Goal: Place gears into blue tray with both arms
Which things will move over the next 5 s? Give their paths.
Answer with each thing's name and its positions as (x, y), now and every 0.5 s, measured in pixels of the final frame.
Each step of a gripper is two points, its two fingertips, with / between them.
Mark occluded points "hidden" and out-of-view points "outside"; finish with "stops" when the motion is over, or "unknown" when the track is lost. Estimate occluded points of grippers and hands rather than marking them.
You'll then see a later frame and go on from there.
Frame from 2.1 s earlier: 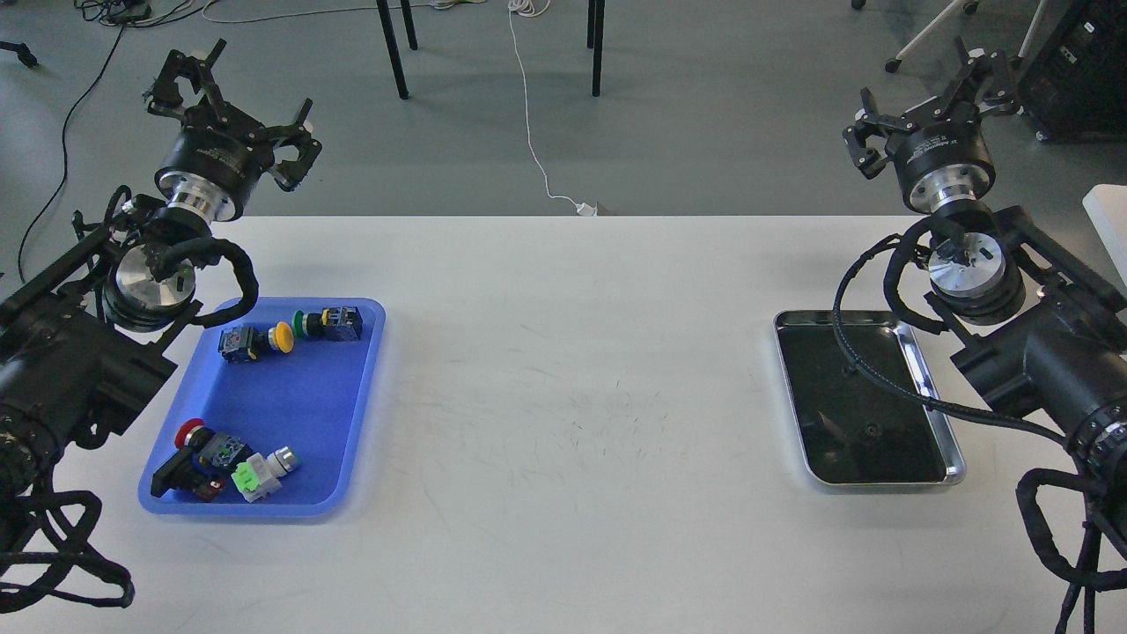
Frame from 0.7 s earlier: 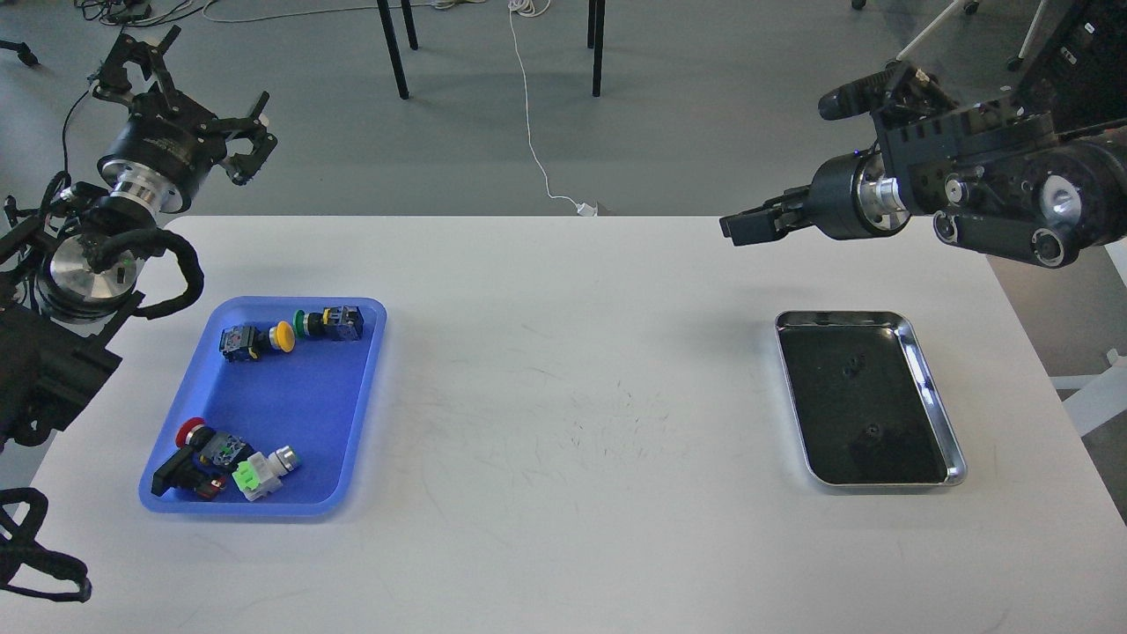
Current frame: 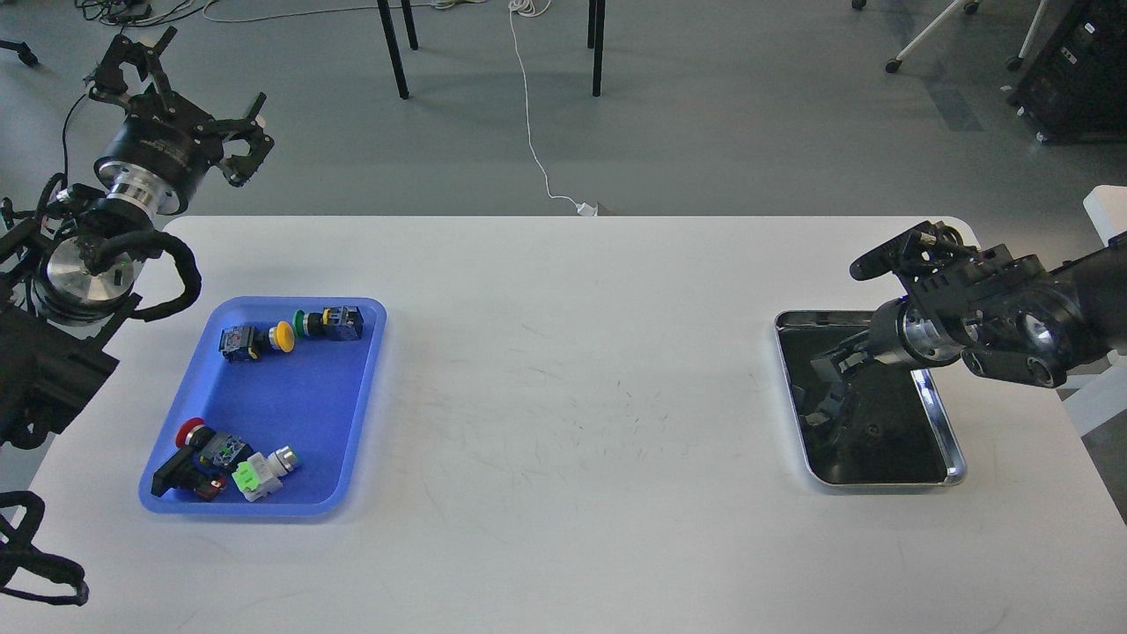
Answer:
small black gear: hidden (840, 372) (830, 372) (822, 373) (820, 373) (822, 361) (771, 340) (618, 357) (609, 377) (600, 405) hidden
robot's left gripper: (170, 40)/(253, 97) (167, 43)/(250, 100) (170, 48)/(252, 104) (158, 44)/(241, 102) (156, 50)/(239, 107) (143, 53)/(227, 110) (141, 52)/(225, 109) (139, 64)/(223, 120) (123, 68)/(207, 124) (117, 66)/(202, 123) (96, 61)/(183, 119)
robot's right gripper: (821, 361)/(861, 339) (834, 371)/(869, 353) (830, 348)/(836, 345) (834, 348)/(866, 334) (813, 363)/(853, 343) (830, 371)/(841, 366) (771, 313)/(781, 307) (622, 349)/(632, 345) (603, 382)/(613, 378) (585, 410)/(616, 400) (514, 341)/(569, 329)

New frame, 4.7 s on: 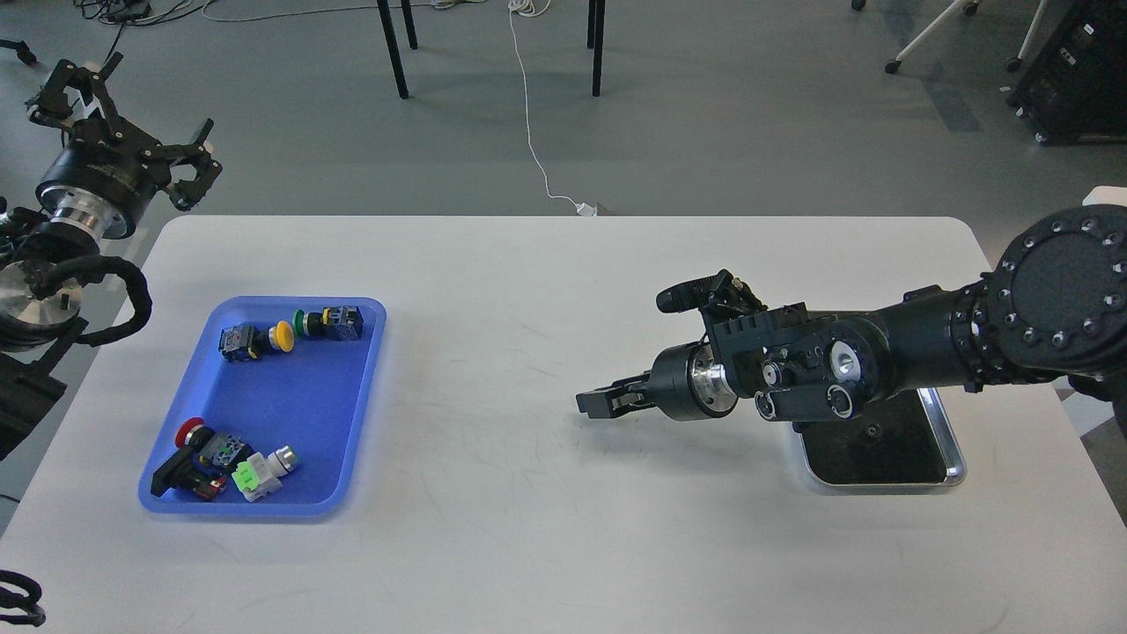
small black gear: hidden (602, 407) (602, 407) hidden (602, 407) (602, 407) (524, 365) (397, 309) (277, 367) (273, 394) (273, 400)
robot's left gripper: (115, 66)/(200, 123) (142, 36)/(220, 104) (481, 69)/(468, 133) (626, 310)/(577, 293) (632, 419)/(600, 368) (619, 421)/(604, 395) (606, 407)/(602, 400) (419, 304)/(412, 297) (252, 376)/(243, 370) (289, 400)/(245, 373) (246, 184)/(197, 197)
robot's right gripper: (580, 409)/(622, 394) (562, 170)/(609, 197) (825, 88)/(807, 159) (890, 184)/(845, 252) (893, 215)/(848, 280) (912, 237)/(866, 300) (912, 234)/(866, 297) (919, 227)/(871, 291) (915, 225)/(867, 289) (919, 223)/(871, 287) (982, 154)/(939, 227)

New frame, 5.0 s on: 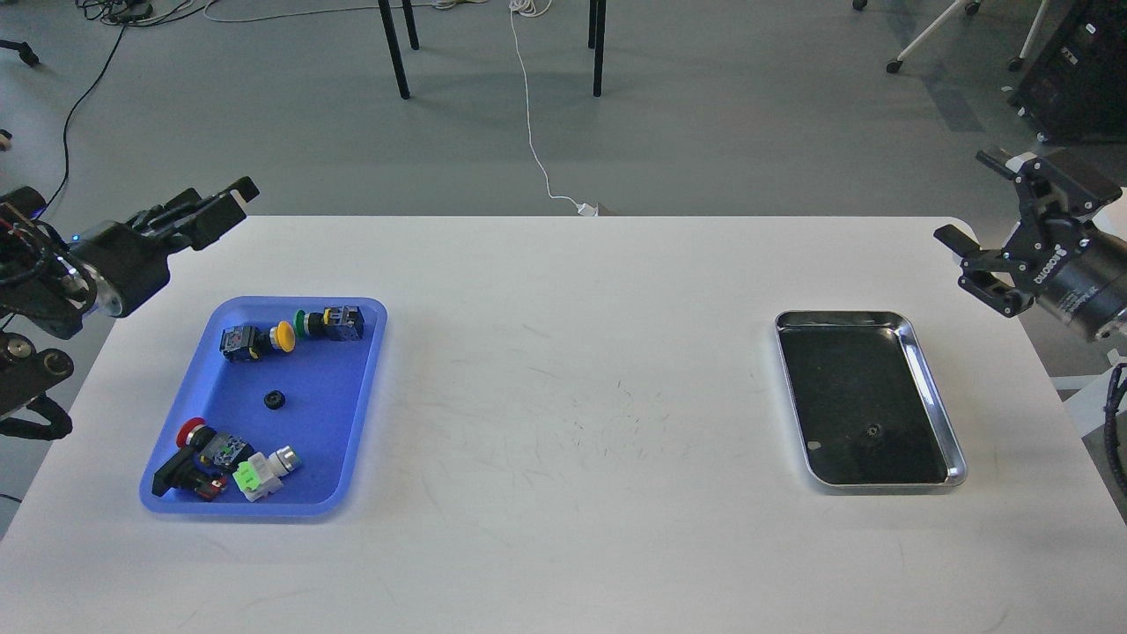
small black gear: (873, 432) (873, 432) (873, 432) hidden hidden hidden (820, 393) (705, 363) (599, 436) (600, 447) (601, 447)
robot's left gripper: (244, 177)/(196, 193) (159, 29)/(209, 104) (173, 42)/(245, 111) (173, 71)/(244, 137) (168, 70)/(240, 136) (168, 70)/(240, 136) (155, 67)/(228, 134) (153, 66)/(226, 133) (130, 64)/(204, 132) (129, 77)/(202, 144) (113, 69)/(188, 137)
robot's right gripper: (984, 150)/(943, 224) (854, 174)/(886, 213) (786, 345)/(838, 312) (840, 424)/(887, 383) (852, 434)/(887, 405) (861, 437)/(874, 427) (845, 411)/(848, 407) (693, 350)/(696, 346) (593, 438)/(597, 434) (593, 454)/(607, 443) (586, 403)/(628, 376)

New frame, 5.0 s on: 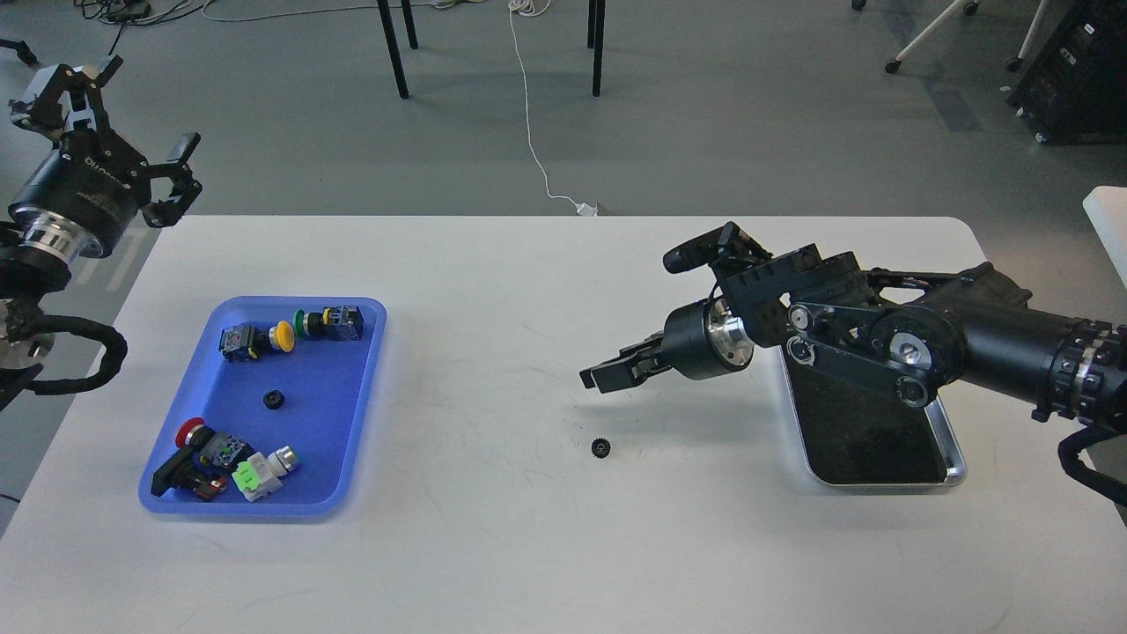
small black gear: (600, 447) (600, 447) (600, 447) hidden (600, 447) (600, 447) (599, 445) (511, 374) (377, 365) (329, 391) (328, 393)
robot's left gripper: (110, 68)/(187, 136) (209, 47)/(267, 127) (483, 161)/(465, 205) (644, 421)/(613, 352) (648, 456)/(623, 412) (625, 453)/(607, 425) (615, 448)/(607, 437) (560, 379)/(552, 367) (346, 350)/(336, 340) (346, 396)/(312, 367) (350, 201)/(302, 212)
robot's right gripper: (585, 396)/(629, 369) (666, 137)/(704, 173) (941, 93)/(879, 162) (1058, 184)/(967, 224) (1033, 189)/(942, 226) (1029, 191)/(938, 227) (1027, 192)/(936, 227) (1031, 192)/(940, 227) (1029, 192)/(937, 228) (1032, 190)/(940, 226) (1069, 147)/(971, 184)

